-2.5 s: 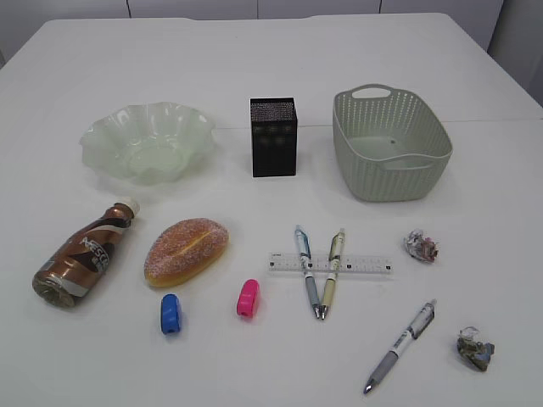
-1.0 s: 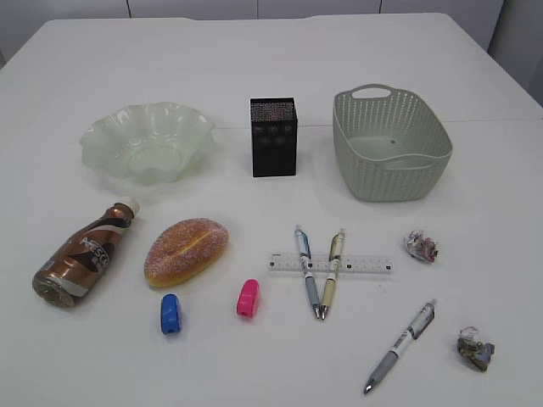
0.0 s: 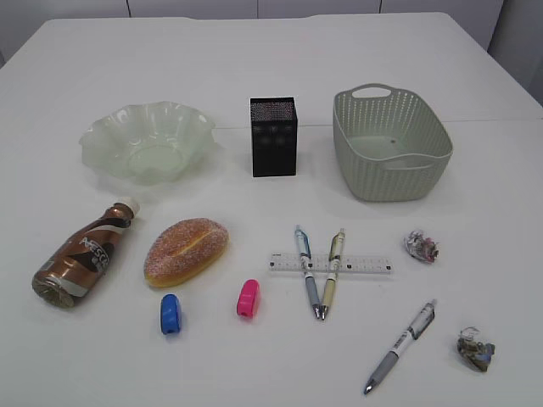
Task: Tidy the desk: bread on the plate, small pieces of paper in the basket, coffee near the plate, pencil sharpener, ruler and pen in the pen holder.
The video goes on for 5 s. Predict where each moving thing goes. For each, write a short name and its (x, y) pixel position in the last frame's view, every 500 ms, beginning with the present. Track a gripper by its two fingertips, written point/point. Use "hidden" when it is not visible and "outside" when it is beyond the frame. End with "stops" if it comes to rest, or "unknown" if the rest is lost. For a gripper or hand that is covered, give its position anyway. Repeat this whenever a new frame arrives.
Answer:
sugared bread roll: (186, 252) (186, 252) (186, 252) (186, 252) (186, 252) (186, 252) (186, 252) (186, 252) (186, 252) (183, 257) (170, 184)
robot's left gripper: outside outside (57, 123)/(100, 138) (123, 163)/(163, 181) (153, 201)/(187, 227) (173, 191)/(204, 216) (179, 205)/(215, 233) (179, 229)/(212, 259) (178, 241)/(209, 271) (184, 252)/(195, 261) (179, 184)/(192, 191)

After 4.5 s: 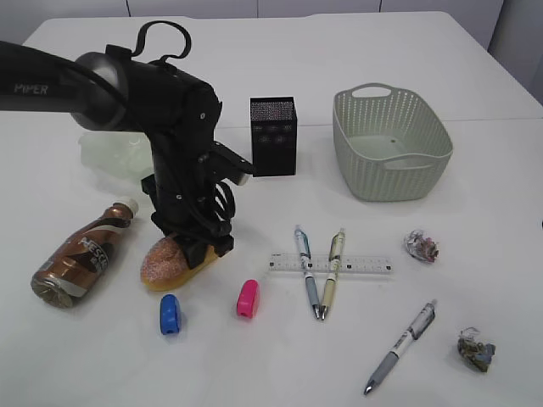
sugared bread roll: (182, 257) (169, 178) (137, 54) (121, 69) (129, 95) (142, 126) (166, 141) (174, 145) stops
robot's left gripper: (184, 252)/(194, 261) (179, 180)/(192, 187) (129, 29)/(146, 31) (125, 63)/(139, 67) (132, 89)/(145, 91) (123, 100)/(160, 102) (106, 95)/(149, 97) (38, 101)/(85, 104) (44, 94)/(91, 93) (9, 46)/(56, 43) (9, 46)/(56, 44)
robot's right gripper: outside outside outside outside outside outside (536, 215)/outside (488, 211)/(526, 212) (471, 218)/(508, 218) (419, 225)/(456, 223) (396, 232)/(435, 226)

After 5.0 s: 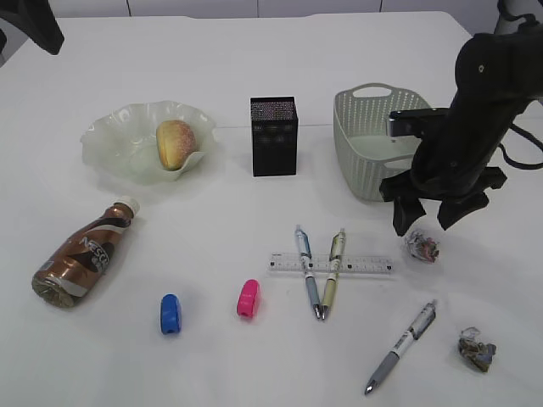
pink and white crumpled paper: (422, 246) (422, 246) (422, 246) (422, 246) (422, 246) (422, 246) (422, 249) (426, 250) (431, 249) (437, 252) (429, 226)
robot's right gripper: (396, 230)/(435, 225) (395, 253)/(433, 247) (394, 250)/(431, 243) (391, 243)/(428, 236) (389, 238)/(425, 231) (388, 246)/(424, 239) (394, 247)/(420, 242) (403, 252)/(419, 249) (407, 251)/(420, 249) (410, 250)/(423, 248) (402, 223)/(415, 222)

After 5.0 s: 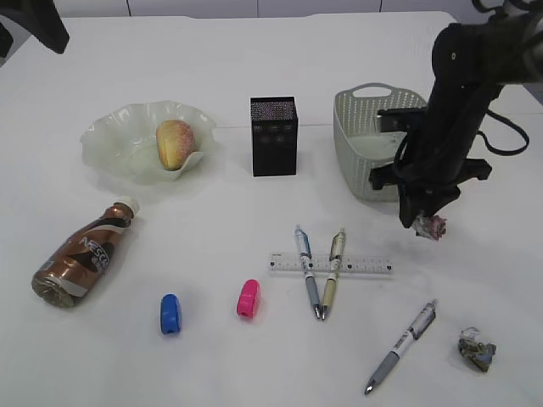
pink and white crumpled paper: (429, 226) (415, 163) (410, 113) hidden hidden hidden hidden hidden hidden hidden hidden
robot's left gripper: (15, 47)/(62, 43) (15, 47)/(62, 43) (15, 47)/(61, 43) (15, 47)/(61, 43) (13, 45)/(60, 41) (6, 36)/(53, 31) outside/(36, 7) outside/(43, 5) (1, 13)/(48, 3) (9, 13)/(55, 0) (10, 13)/outside
robot's right gripper: (402, 223)/(415, 222) (386, 157)/(399, 157) (383, 97)/(396, 96) (370, 77)/(393, 75) (372, 85)/(406, 81) (390, 53)/(427, 49) (438, 80)/(482, 77) (518, 235)/outside (503, 283)/outside (473, 322)/(518, 319) (458, 342)/(500, 338)

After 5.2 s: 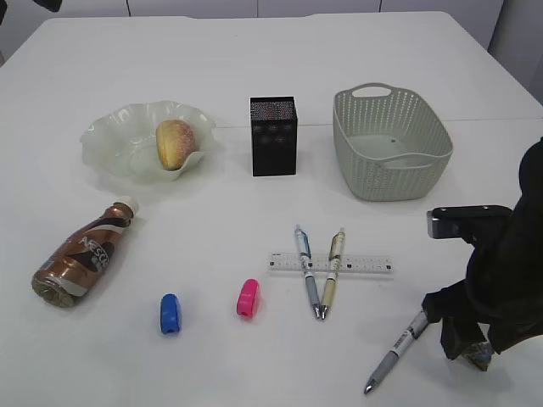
dark grey crumpled paper: (476, 350) (476, 350) (476, 350) (476, 350) (476, 350) (475, 351) (474, 349) (473, 272) (449, 110) (413, 69) (402, 104)
robot's right gripper: (449, 350)/(490, 344) (447, 345)/(488, 338) (450, 344)/(491, 339) (458, 367)/(500, 361) (453, 361)/(494, 355) (456, 361)/(492, 356) (475, 356)/(477, 356) (478, 291)/(480, 291) (455, 84)/(457, 84) (399, 72)/(400, 72) (396, 114)/(400, 113)

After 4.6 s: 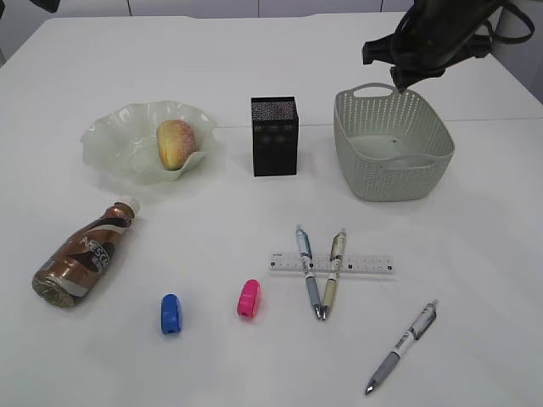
dark grey crumpled paper: (402, 77) (402, 114) (401, 151) (398, 162) (394, 165) stops
robot's left gripper: (9, 13)/(55, 0) (9, 13)/(55, 0) (9, 13)/(54, 1) (9, 13)/(54, 1) (9, 13)/(54, 1) (30, 43)/(75, 34) (69, 138)/(109, 138) (83, 180)/(121, 181) (67, 212)/(106, 216) (71, 231)/(110, 236) (76, 248)/(117, 255)
robot's right gripper: (400, 83)/(401, 83) (388, 115)/(404, 114) (384, 117)/(420, 116) (396, 71)/(434, 72) (458, 84)/(503, 82) outside outside outside outside outside outside

